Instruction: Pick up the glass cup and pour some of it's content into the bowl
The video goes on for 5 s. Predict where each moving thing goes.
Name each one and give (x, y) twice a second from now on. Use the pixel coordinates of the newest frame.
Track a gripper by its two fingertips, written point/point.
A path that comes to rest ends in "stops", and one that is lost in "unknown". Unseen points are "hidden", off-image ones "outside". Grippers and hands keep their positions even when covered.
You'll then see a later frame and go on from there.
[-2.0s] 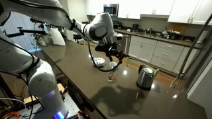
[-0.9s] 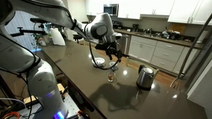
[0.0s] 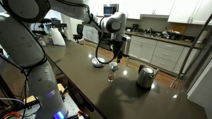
gripper: (118, 63)/(115, 59) (116, 67)/(117, 61) (113, 70)/(115, 64) (111, 72)/(115, 66) (111, 76)/(117, 72) (111, 77)/(119, 75) (112, 73)/(120, 72) (111, 73)/(119, 72) (108, 73)/(116, 74) stops

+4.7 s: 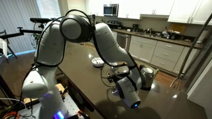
glass cup: (111, 76) (111, 76) (111, 76) (111, 76) (111, 76) (111, 76) (111, 76) (111, 76) (111, 76) (111, 75) (110, 72)
gripper: (109, 74)/(117, 73) (108, 75)/(117, 74) (107, 75)/(116, 73) (107, 75)/(115, 73) (106, 75)/(114, 73) (106, 74)/(113, 72) (105, 74)/(113, 72) (105, 74)/(112, 72) (106, 73)/(112, 72) (106, 73)/(112, 72) (106, 71)/(113, 70)

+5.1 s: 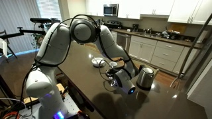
glass cup: (110, 72) (110, 69) (109, 67) (109, 65) (109, 64) (108, 62) (106, 60) (103, 60) (101, 59) (98, 59) (98, 59)
gripper: (106, 71)/(113, 69) (105, 70)/(112, 68) (105, 67)/(111, 65) (106, 65)/(112, 63) (105, 63)/(110, 61) (104, 62)/(109, 60) (102, 61)/(107, 58) (101, 59)/(105, 55) (98, 58)/(103, 54) (97, 59)/(101, 54) (97, 59)/(100, 55)

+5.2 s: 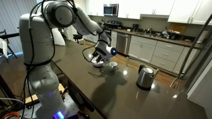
gripper: (97, 60)/(100, 55) (96, 60)/(98, 55) (95, 60)/(97, 54) (96, 60)/(97, 54) (96, 60)/(98, 55) (97, 60)/(98, 55) (97, 60)/(98, 54) (95, 60)/(95, 54) (96, 60)/(95, 54) (98, 59)/(97, 53) (99, 58)/(97, 53)

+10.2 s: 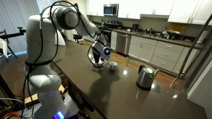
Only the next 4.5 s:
glass cup: (98, 60) (98, 60) (99, 61) (100, 61) (101, 61) (101, 61) (102, 60) (103, 60) (103, 60) (104, 58)
gripper: (101, 59)/(99, 53) (101, 59)/(99, 53) (102, 59)/(101, 54) (104, 60)/(104, 54) (107, 60)/(107, 54) (108, 61)/(108, 55) (109, 60)/(109, 54) (110, 61)/(111, 55) (111, 62)/(113, 56) (109, 61)/(113, 56)

